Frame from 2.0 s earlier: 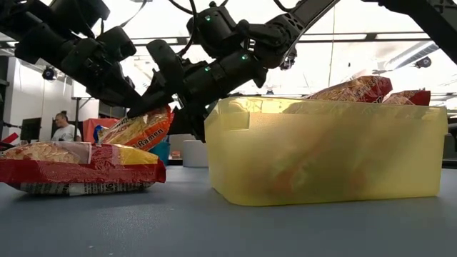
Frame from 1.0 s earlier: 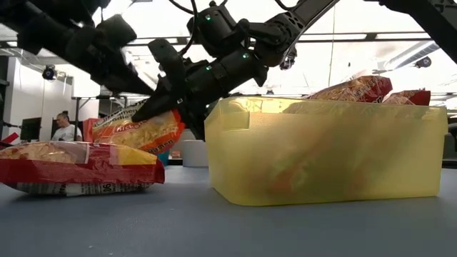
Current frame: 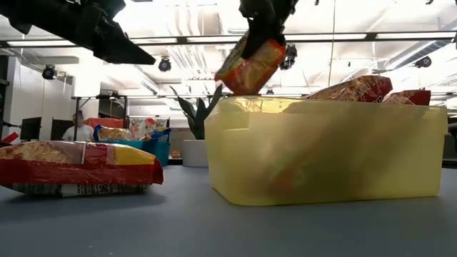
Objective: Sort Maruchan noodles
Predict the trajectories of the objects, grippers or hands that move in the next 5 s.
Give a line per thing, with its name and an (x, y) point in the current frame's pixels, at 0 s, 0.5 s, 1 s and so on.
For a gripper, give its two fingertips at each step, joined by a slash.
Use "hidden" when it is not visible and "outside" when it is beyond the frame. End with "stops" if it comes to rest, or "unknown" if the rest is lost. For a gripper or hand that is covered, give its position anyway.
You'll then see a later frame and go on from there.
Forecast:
orange ramen packet: (251, 66) (264, 99) (258, 124) hidden hidden hidden hidden hidden hidden hidden hidden
robot's left gripper: (154, 63)/(153, 62) (154, 63)/(153, 62) (154, 66)/(153, 65) (153, 67)/(153, 66) (153, 67)/(153, 66) (153, 68)/(152, 67) (155, 57)/(155, 53) (147, 23)/(145, 13) (29, 48)/(24, 34) outside outside
robot's right gripper: (243, 60)/(246, 62) (256, 96)/(257, 96) (249, 118)/(250, 118) (251, 104)/(253, 104) (249, 107)/(250, 107) (248, 127)/(248, 127) (241, 97)/(241, 97) (237, 58)/(237, 58) (255, 39)/(255, 39) (258, 47)/(258, 47) (259, 50)/(259, 50)

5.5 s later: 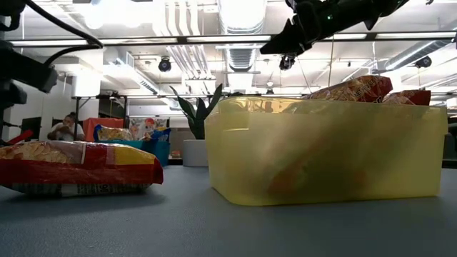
robot's left gripper: outside outside outside (115, 93)/(115, 93) (137, 107)/(137, 107) (143, 141)/(143, 141) (142, 130)/(142, 130) (140, 147)/(140, 147) (135, 161)/(137, 162) (137, 160)/(137, 160) (150, 121)/(150, 121)

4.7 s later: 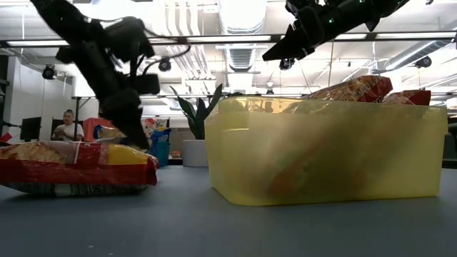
blue ramen packet: hidden (146, 121) (134, 108) (123, 116) (121, 125) (120, 131) (120, 131) (120, 131) (119, 131) (116, 132) (114, 134)
robot's left gripper: (146, 149)/(146, 149) (150, 103)/(150, 103) (140, 78)/(140, 78) (131, 95)/(131, 95) (127, 103)/(127, 103) (125, 113)/(125, 113) (128, 104)/(130, 109) (152, 101)/(153, 101) (146, 121)/(146, 121) (140, 143)/(140, 143) (137, 150)/(137, 150)
robot's right gripper: (262, 58)/(262, 58) (263, 60)/(263, 60) (263, 60)/(263, 60) (263, 60)/(263, 60) (263, 60)/(263, 60) (264, 62)/(264, 62) (264, 62)/(264, 62) (264, 62)/(264, 62) (264, 62)/(264, 62) (263, 65)/(263, 65) (262, 71)/(262, 71)

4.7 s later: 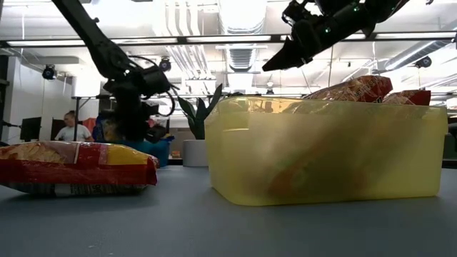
red and yellow roast beef ramen packet: (74, 168) (74, 168) (74, 168) (74, 168) (74, 168) (74, 168) (74, 168) (73, 166) (78, 164) (84, 164) (90, 163)
robot's left gripper: (137, 148)/(137, 148) (140, 131)/(140, 131) (159, 89)/(159, 89) (158, 63)/(158, 63) (124, 62)/(124, 62) (114, 87)/(114, 87) (102, 133)/(97, 128) (84, 169)/(74, 163) (83, 177)/(75, 175) (84, 172)/(84, 172) (108, 145)/(108, 145)
robot's right gripper: (262, 69)/(262, 69) (262, 71)/(262, 71) (262, 71)/(262, 71) (266, 82)/(266, 82) (349, 133)/(349, 133) (348, 134)/(348, 134) (345, 136)/(345, 136) (307, 107)/(307, 107) (278, 73)/(278, 73) (257, 62)/(258, 64) (225, 50)/(230, 65)

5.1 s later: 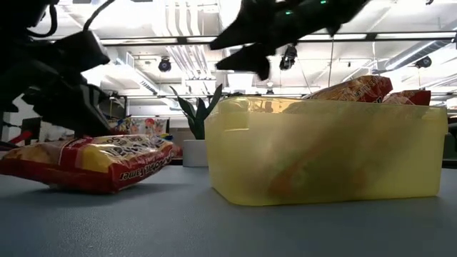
red and yellow roast beef ramen packet: (91, 163) (102, 157) (104, 156) (101, 156) (128, 132) (155, 108) (181, 84) (257, 59) (283, 44) (279, 44) (270, 53)
robot's left gripper: (113, 139)/(113, 139) (122, 124)/(122, 124) (123, 120)/(123, 120) (123, 120)/(123, 120) (123, 118)/(122, 118) (125, 75)/(120, 79) (126, 64)/(126, 70) (124, 72)/(124, 78) stops
robot's right gripper: (213, 48)/(218, 65) (167, 88)/(172, 106) (131, 108)/(136, 132) (119, 119)/(123, 139) (121, 129)/(122, 133) (131, 103)/(132, 103) (177, 65)/(177, 65) (239, 48)/(239, 48) (272, 33)/(272, 33) (272, 26)/(272, 26) (262, 32)/(262, 32)

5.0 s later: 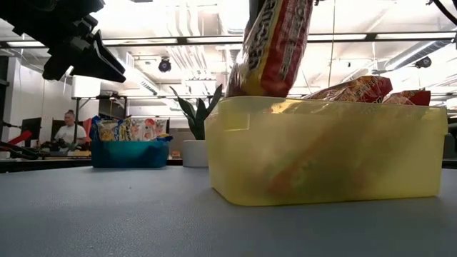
red and yellow roast beef ramen packet: (270, 53) (270, 71) (262, 86) (266, 87) (256, 103) (250, 111) (250, 109) (250, 109) (249, 109) (245, 109) (243, 109)
red ramen packet: (332, 132) (332, 132) (331, 130) (331, 130) (333, 129) (334, 129) (334, 129) (334, 129) (325, 127) (308, 120) (311, 119)
robot's left gripper: (124, 71)/(124, 78) (124, 71)/(124, 78) (125, 71)/(124, 77) (125, 71)/(125, 77) (125, 70)/(125, 77) (125, 70)/(125, 76) (127, 67)/(121, 69) (128, 63)/(114, 62) (124, 90)/(102, 92) (144, 101)/(129, 105) (143, 100)/(135, 102)
robot's right gripper: (262, 32)/(262, 32) (259, 49)/(260, 49) (252, 47)/(266, 53) (263, 35)/(280, 44) (246, 58)/(249, 60) (241, 80)/(243, 81) (241, 37)/(263, 52) (335, 29)/(345, 35) (365, 90)/(365, 90) (326, 88)/(327, 88) (271, 51)/(271, 52)

